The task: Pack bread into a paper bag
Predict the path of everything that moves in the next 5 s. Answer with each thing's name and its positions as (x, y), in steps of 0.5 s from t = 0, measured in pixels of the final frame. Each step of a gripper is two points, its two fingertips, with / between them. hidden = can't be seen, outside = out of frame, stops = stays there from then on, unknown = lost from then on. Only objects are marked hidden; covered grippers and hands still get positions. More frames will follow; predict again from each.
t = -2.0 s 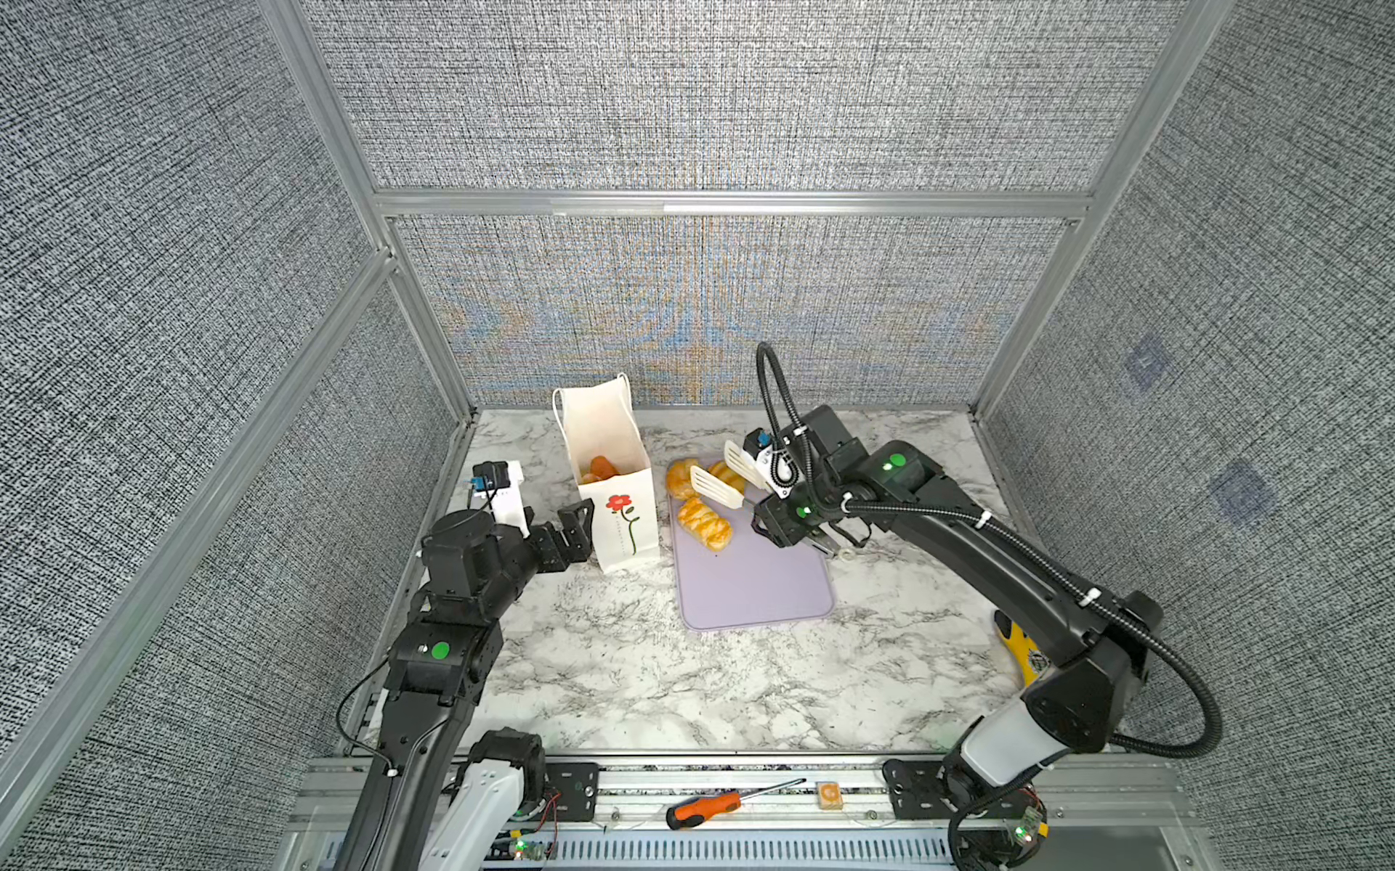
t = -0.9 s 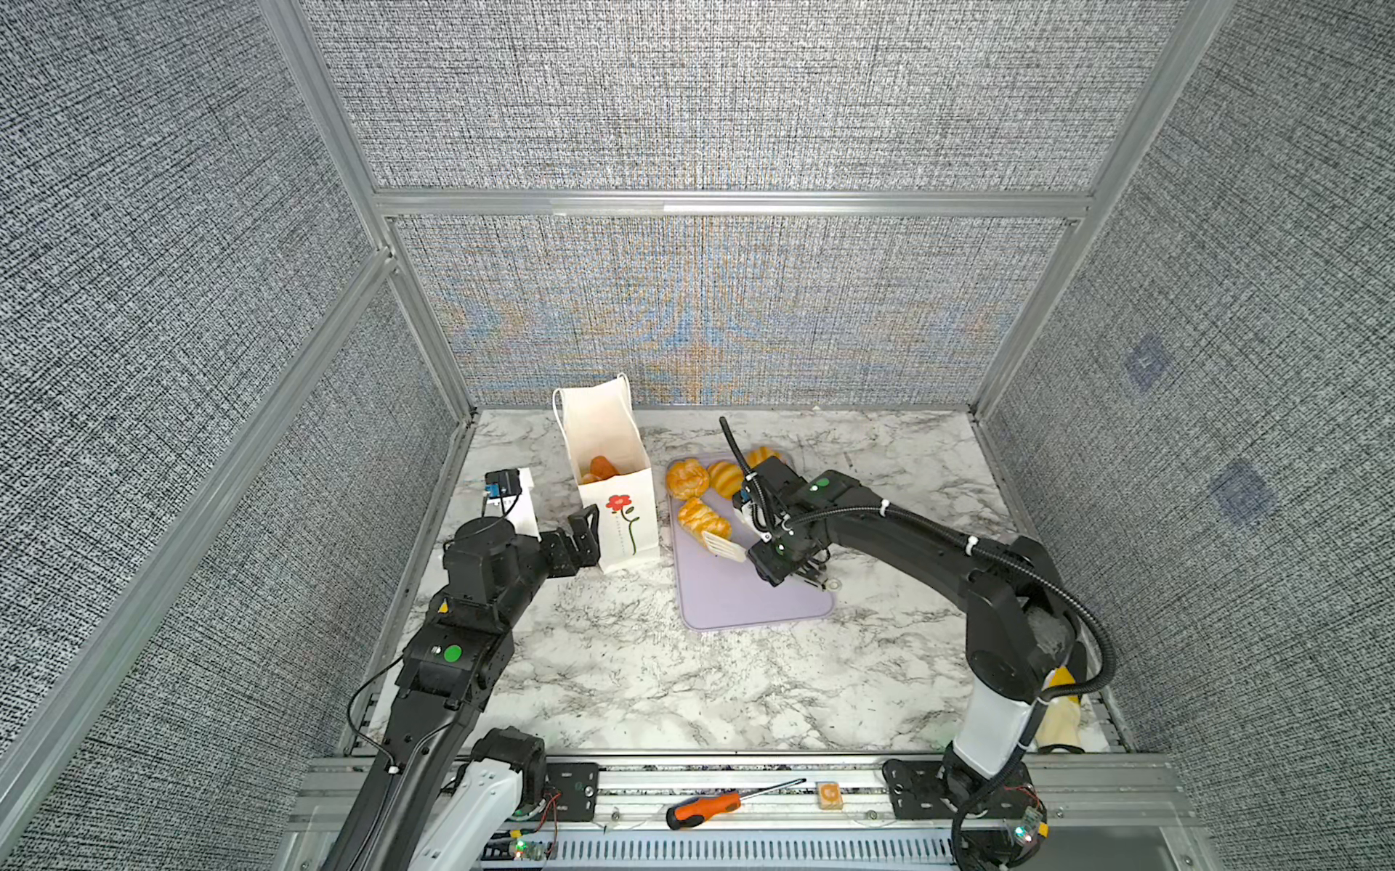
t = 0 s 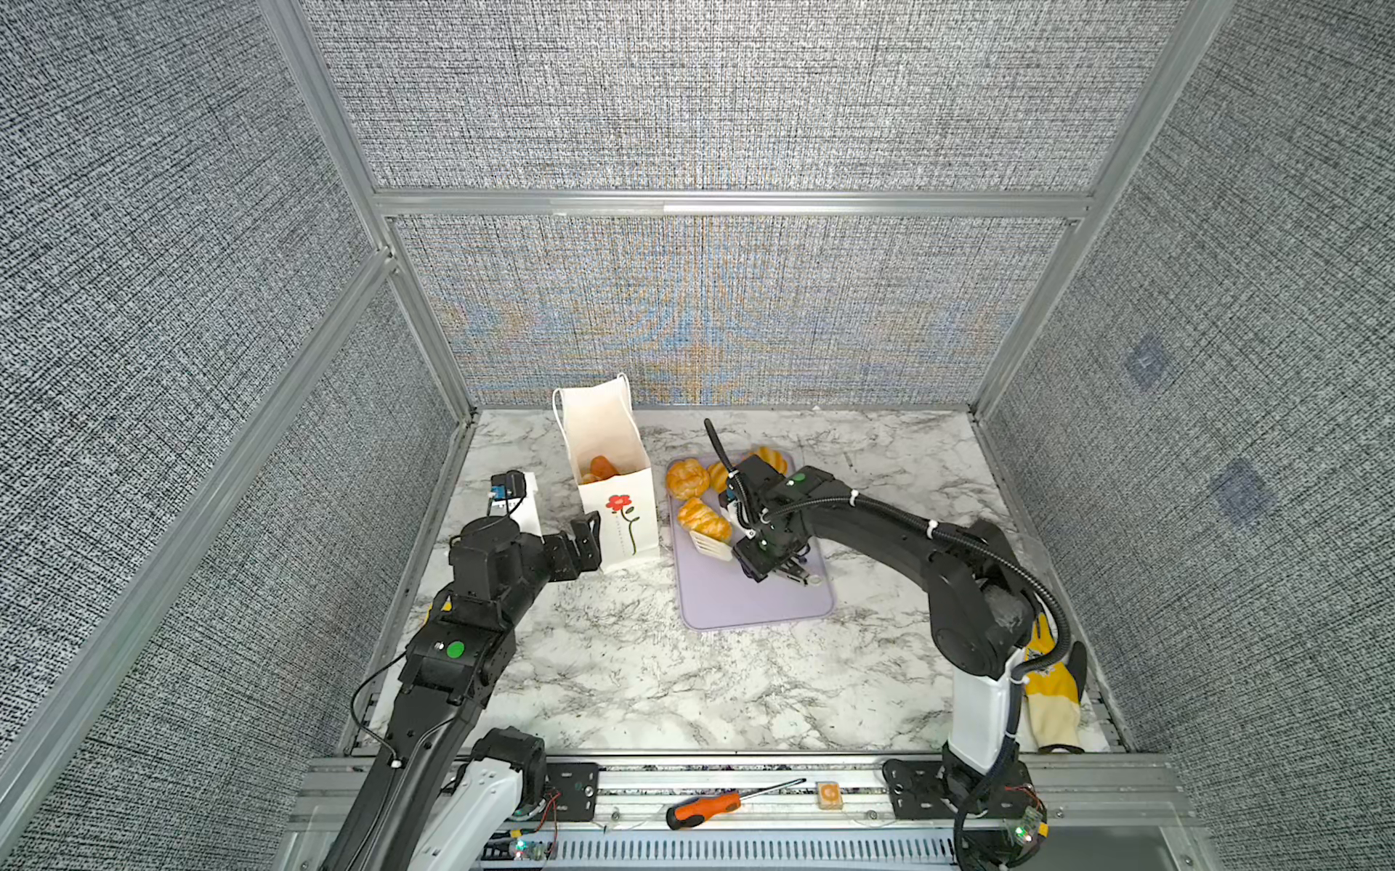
braided bread loaf: (704, 523) (704, 523) (704, 520) (706, 525) (706, 523) (706, 517) (703, 504) (691, 487) (670, 467) (638, 442) (617, 425)
robot's right gripper: (748, 573)/(772, 554) (745, 568)/(768, 549) (748, 565)/(768, 549) (757, 567)/(770, 555) (758, 566)/(771, 555) (759, 562)/(773, 552) (762, 561)/(776, 551) (753, 553)/(768, 542) (731, 542)/(744, 530) (699, 518)/(712, 507) (672, 494)/(687, 484)

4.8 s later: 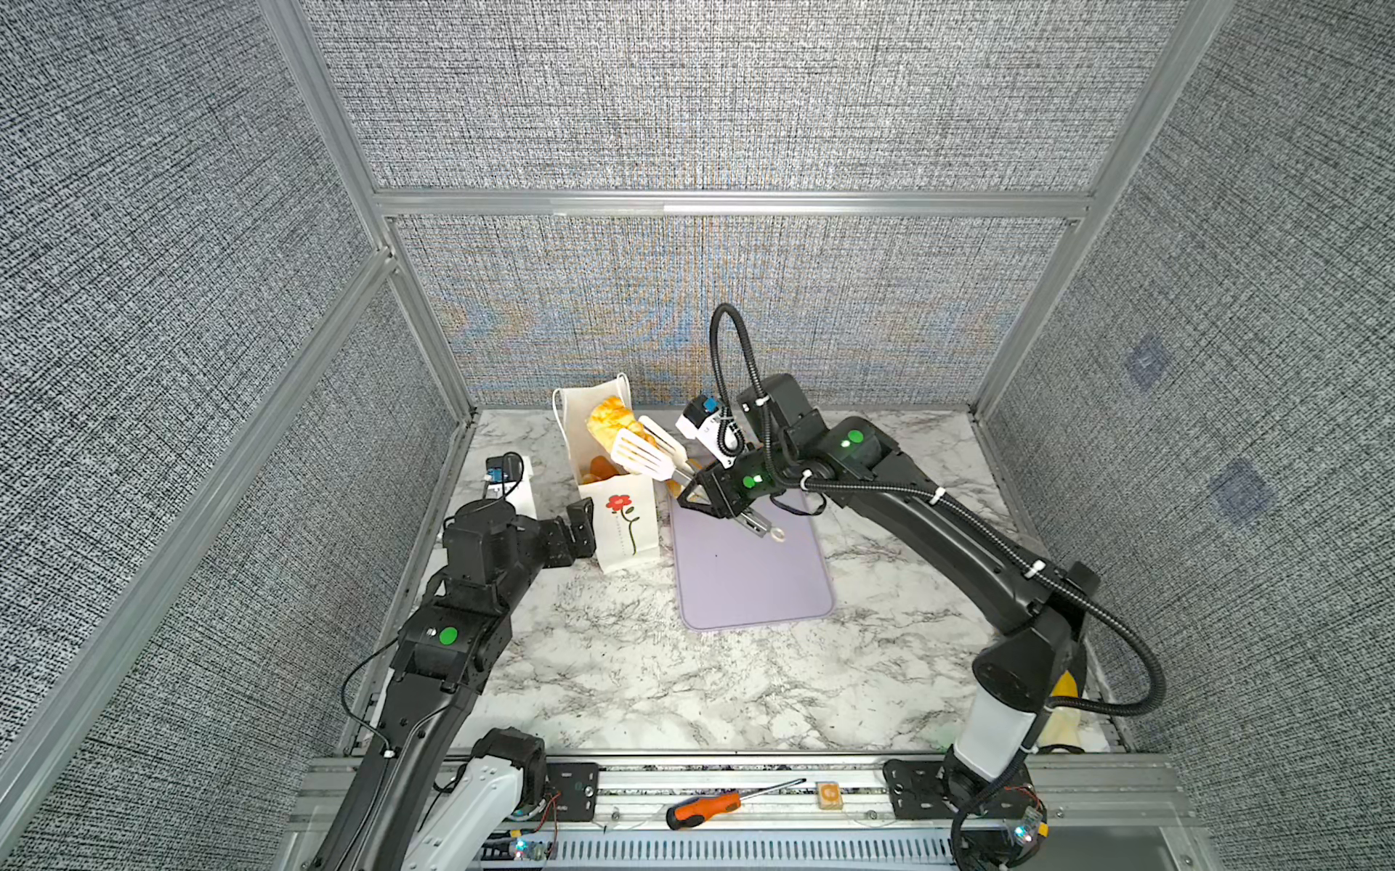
robot's left gripper: (527, 508)/(590, 502) (528, 510)/(591, 504) (528, 510)/(591, 504) (527, 510)/(591, 505) (529, 511)/(592, 507) (545, 510)/(605, 510) (566, 504)/(627, 508) (586, 504)/(649, 511) (612, 507)/(674, 519) (619, 513)/(683, 528) (644, 520)/(703, 542)
robot's right gripper: (681, 500)/(695, 490) (665, 487)/(679, 477) (659, 487)/(676, 478) (660, 487)/(683, 474) (667, 482)/(690, 468) (706, 488)/(731, 472) (759, 506)/(785, 492) (802, 528)/(830, 518) (821, 542)/(848, 530) (821, 521)/(845, 505) (817, 506)/(838, 489)

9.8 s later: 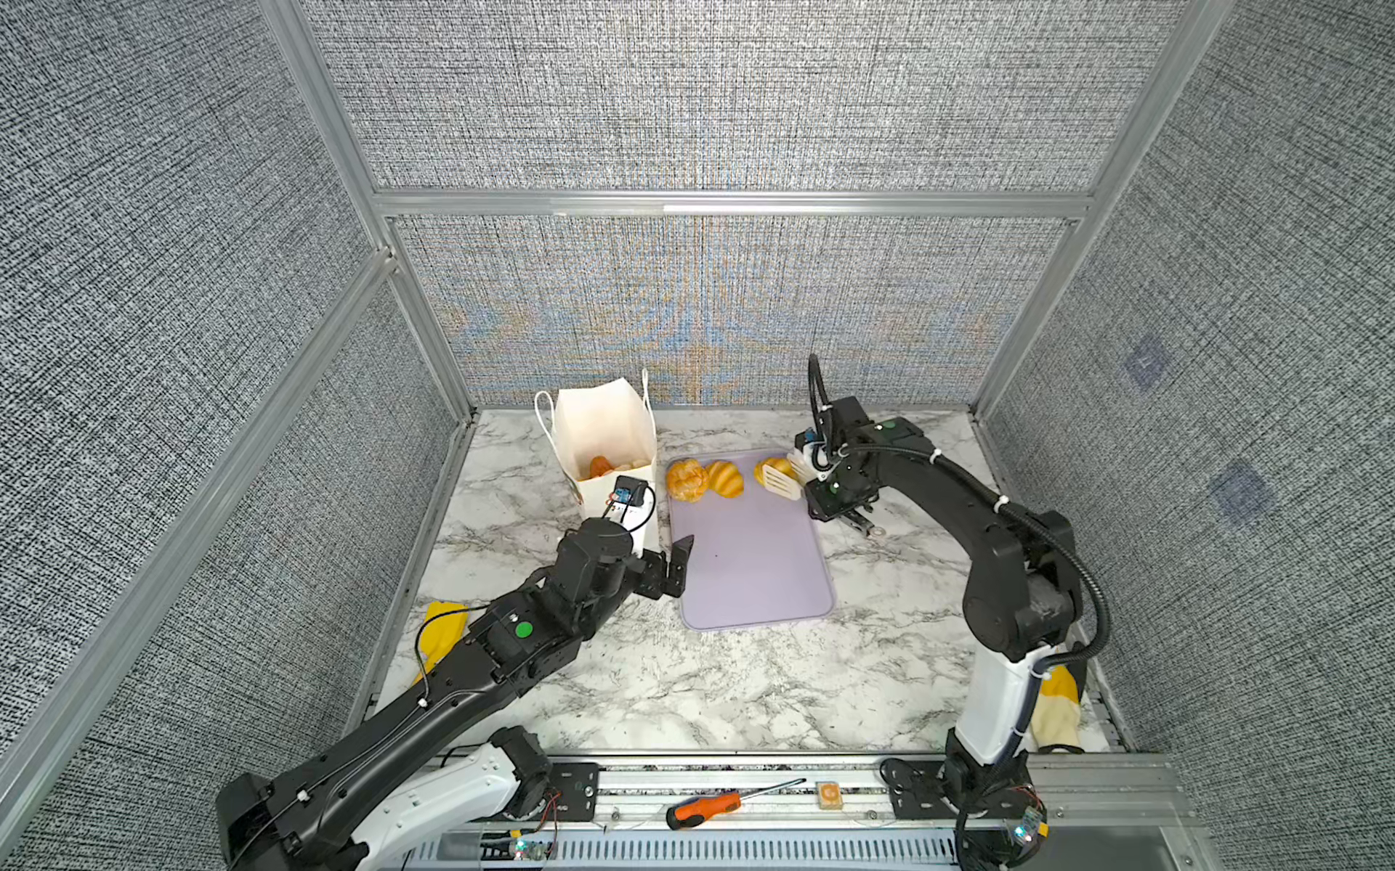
striped golden croissant: (776, 473) (765, 470) (743, 470) (719, 466) (688, 461) (651, 441) (625, 422) (622, 419) (617, 418) (598, 469) (597, 473)
robot's left gripper: (629, 520)/(691, 539) (623, 517)/(686, 535) (603, 506)/(668, 520) (570, 496)/(638, 505) (548, 495)/(616, 496) (529, 500)/(596, 496) stops
robot's right gripper: (812, 515)/(829, 506) (805, 520)/(822, 511) (790, 526)/(807, 516) (769, 529)/(786, 518) (744, 529)/(760, 517) (701, 514)/(716, 502) (673, 488)/(689, 478) (665, 483)/(683, 473) (663, 484)/(685, 472) (662, 484)/(687, 469) (676, 485)/(701, 468)

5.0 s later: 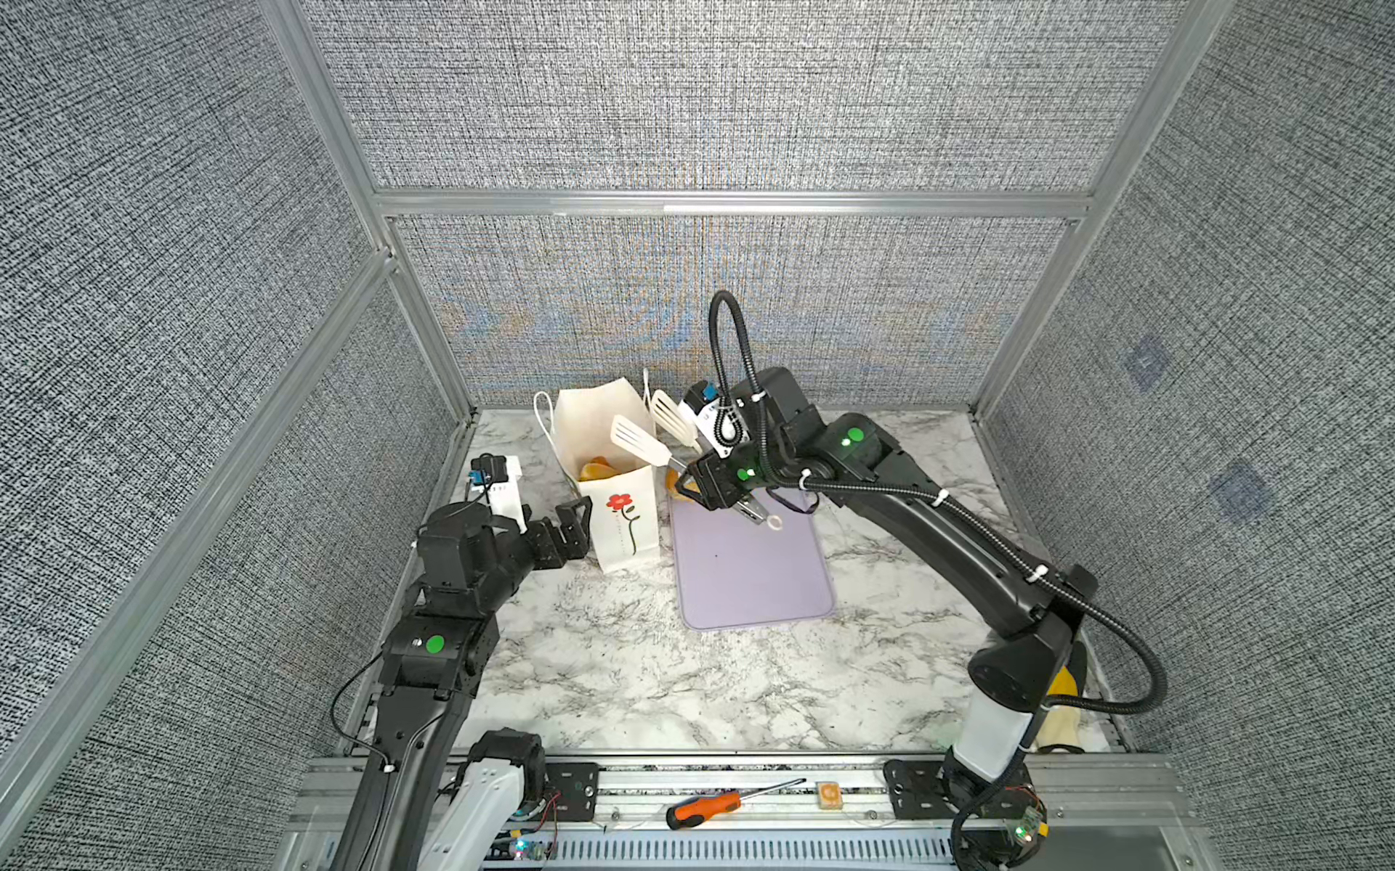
robot's left gripper: (531, 508)/(590, 501) (546, 508)/(604, 504) (564, 510)/(623, 508) (580, 513)/(638, 515) (598, 519)/(657, 524) stops
robot's right gripper: (678, 486)/(703, 468) (708, 504)/(734, 484) (738, 525)/(765, 506) (769, 538)/(796, 522) (785, 545)/(812, 529) (786, 542)/(811, 525) (779, 531)/(801, 514) (770, 523)/(792, 508) stops

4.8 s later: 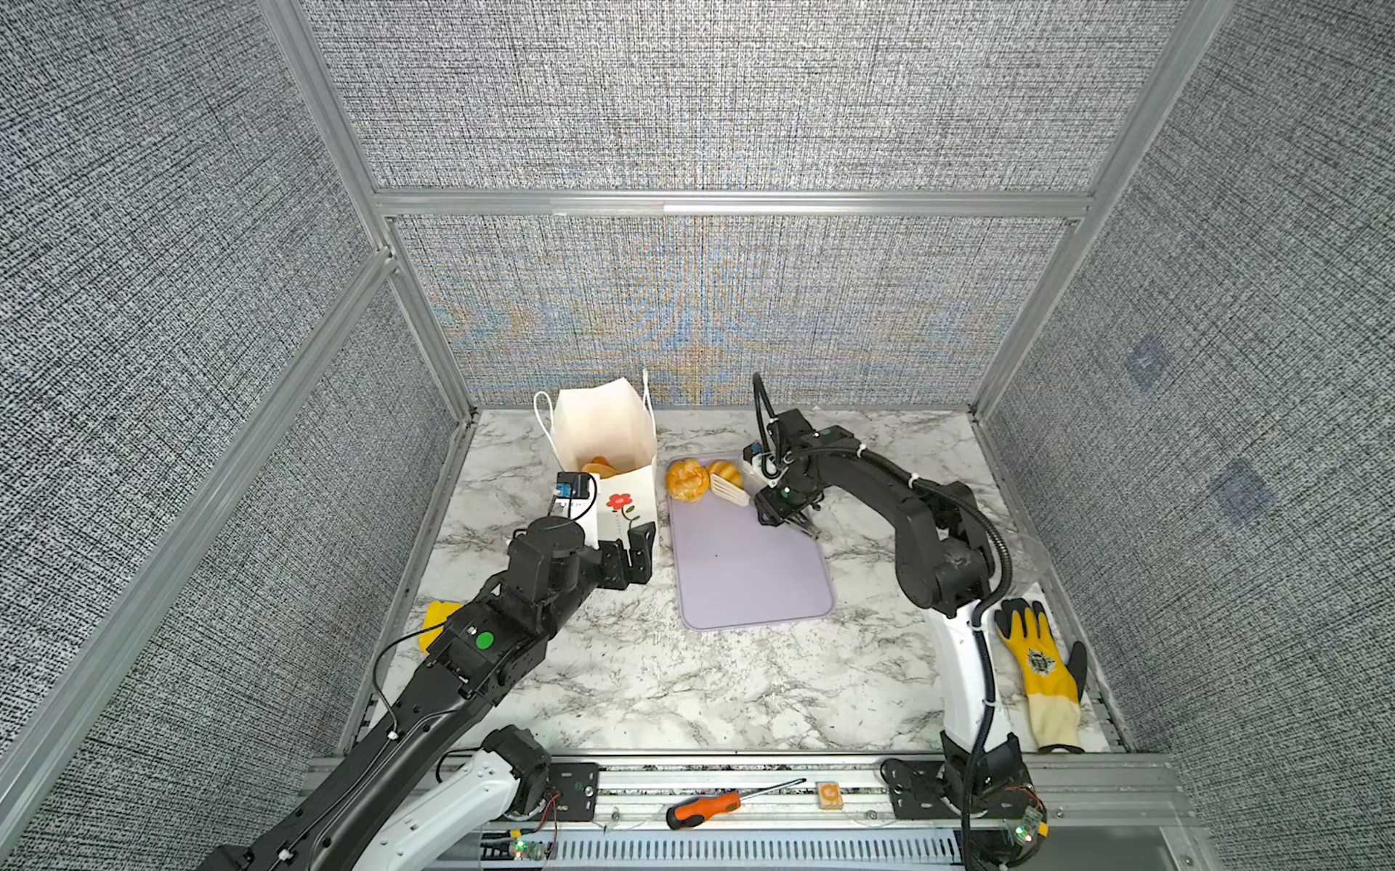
striped golden croissant: (726, 479) (729, 481) (741, 488) (744, 494) (747, 499) (748, 501) (746, 501) (745, 492) (741, 481) (729, 473) (703, 466)
robot's right gripper: (762, 521)/(783, 507) (773, 523)/(787, 510) (790, 533)/(804, 520) (794, 549)/(812, 535) (787, 545)/(808, 530) (781, 543)/(802, 528) (786, 540)/(800, 530) (788, 530)/(800, 521) (787, 520)/(800, 512) (775, 521)/(790, 512) (757, 523)/(771, 514)

